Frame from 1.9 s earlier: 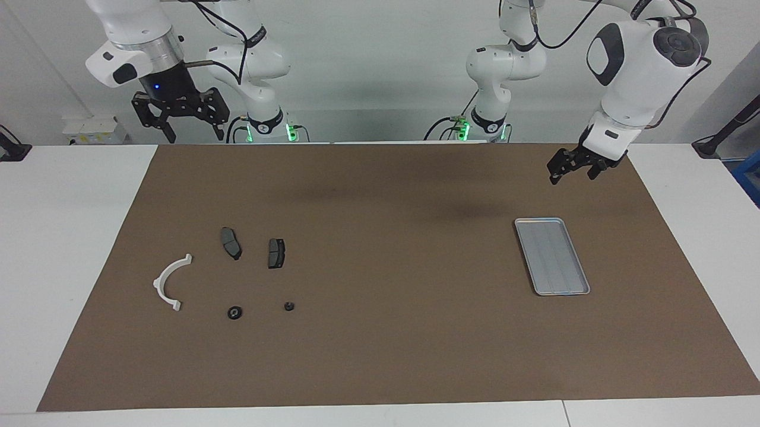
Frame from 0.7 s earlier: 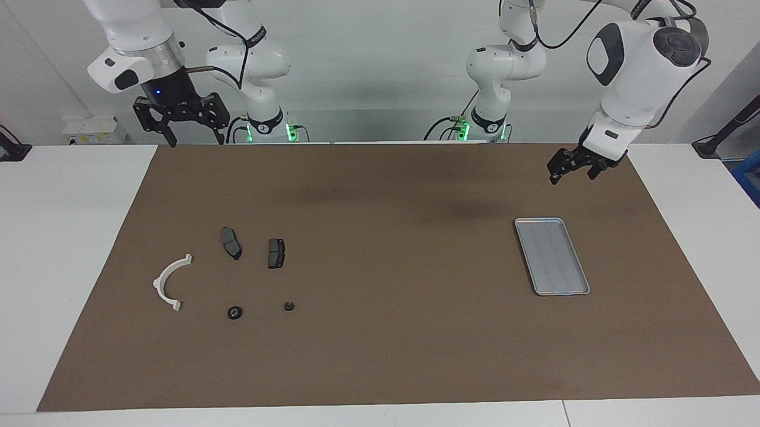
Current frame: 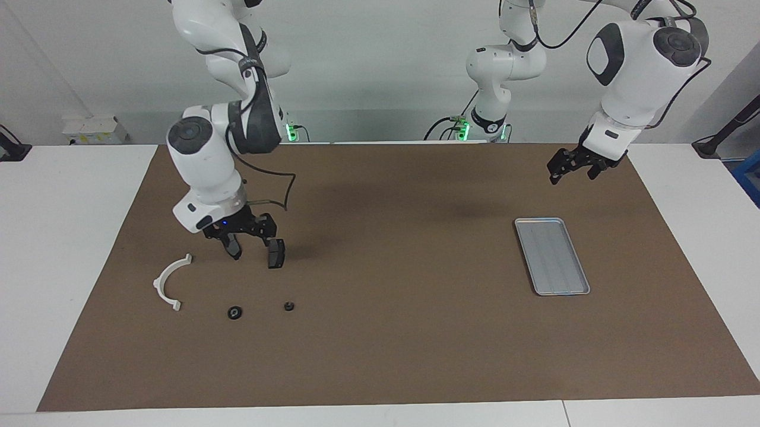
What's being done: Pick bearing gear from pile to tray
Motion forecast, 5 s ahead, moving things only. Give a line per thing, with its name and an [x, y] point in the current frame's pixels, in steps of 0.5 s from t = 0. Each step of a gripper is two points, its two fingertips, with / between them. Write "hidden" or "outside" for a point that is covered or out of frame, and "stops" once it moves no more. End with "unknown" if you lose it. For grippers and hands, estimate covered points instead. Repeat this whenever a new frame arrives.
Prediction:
small black bearing gear: [289, 306] [289, 306] [289, 306] [289, 306] [289, 306] [289, 306] [310, 282] [385, 214] [425, 218] [428, 244] [427, 249]
robot's right gripper: [228, 243]/[265, 243] [259, 279]/[294, 282] [269, 296]/[302, 302] [272, 302]/[305, 308] [275, 306]/[297, 311] [283, 308]/[292, 310] [283, 284]/[291, 286] [373, 209]/[382, 213] [424, 211]/[432, 215] [424, 245]/[431, 249] [424, 251]/[431, 254]

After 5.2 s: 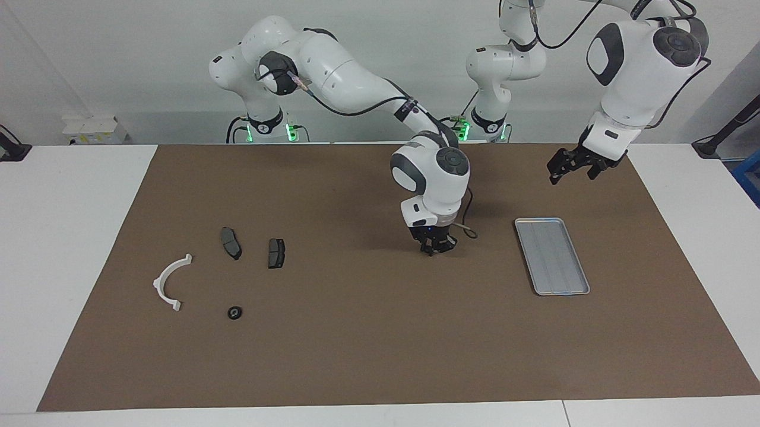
small black bearing gear: [426, 249] [426, 249] [426, 249] [426, 249] [426, 249] [426, 249] [426, 249] [424, 250] [471, 244] [532, 236] [546, 233]
large black bearing gear: [235, 312] [235, 312] [235, 312] [235, 312] [235, 312] [235, 312] [235, 312] [235, 312] [293, 269] [365, 215] [391, 211]
robot's left gripper: [556, 181]/[591, 176] [555, 181]/[590, 176] [482, 193]/[515, 185] [411, 237]/[440, 225] [418, 259]/[443, 248] [420, 259]/[442, 250] [419, 259]/[438, 250] [425, 255]/[433, 251] [470, 250]/[477, 246] [547, 237]/[555, 236] [542, 234]/[549, 234]
robot's right gripper: [421, 249]/[431, 255] [377, 239]/[408, 256] [224, 265]/[265, 269] [211, 301]/[247, 303] [212, 311]/[248, 312] [216, 314]/[251, 315] [225, 316]/[246, 316] [230, 316]/[243, 316] [225, 282]/[239, 281] [345, 207]/[359, 210] [416, 225]/[428, 230]

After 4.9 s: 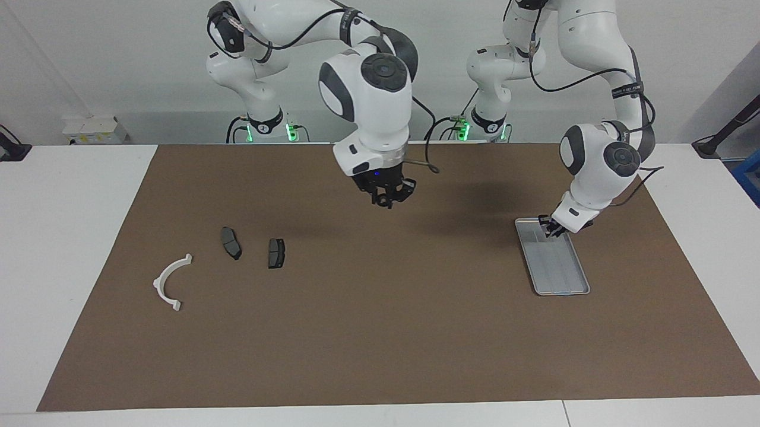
large black bearing gear: [384, 202] [419, 249] [420, 254] [419, 255] [419, 255] [419, 255] [419, 255] [419, 255] [419, 255] [454, 254] [555, 256]
robot's left gripper: [544, 234]/[551, 234] [537, 234]/[545, 233] [536, 234]/[546, 233] [535, 234]/[565, 232] [501, 241]/[530, 234] [443, 243]/[471, 231] [414, 263]/[440, 249] [412, 264]/[434, 252] [416, 262]/[428, 256] [456, 260]/[466, 254] [556, 259]/[567, 257]
robot's right gripper: [410, 214]/[423, 218] [416, 253]/[427, 257] [415, 256]/[426, 261] [396, 249]/[426, 262] [350, 252]/[384, 264] [303, 262]/[340, 269] [239, 268]/[280, 268] [187, 229]/[231, 225] [172, 159]/[218, 156] [175, 145]/[220, 143] [181, 145]/[224, 143]

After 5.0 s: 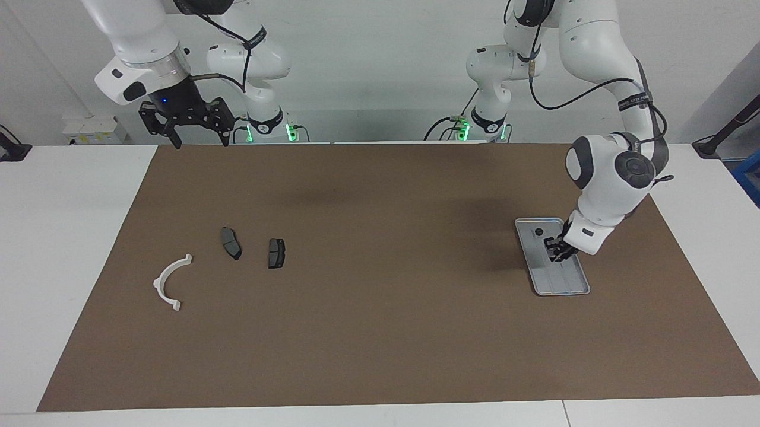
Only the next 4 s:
large black bearing gear: [555, 255] [559, 266] [555, 270] stops
robot's left gripper: [552, 259]/[564, 257] [560, 269]/[572, 268] [554, 273]/[566, 271] [554, 265]/[581, 259] [576, 207]/[611, 201] [573, 178]/[610, 171] [563, 179]/[600, 173] [559, 169]/[596, 165] [555, 169]/[593, 165]

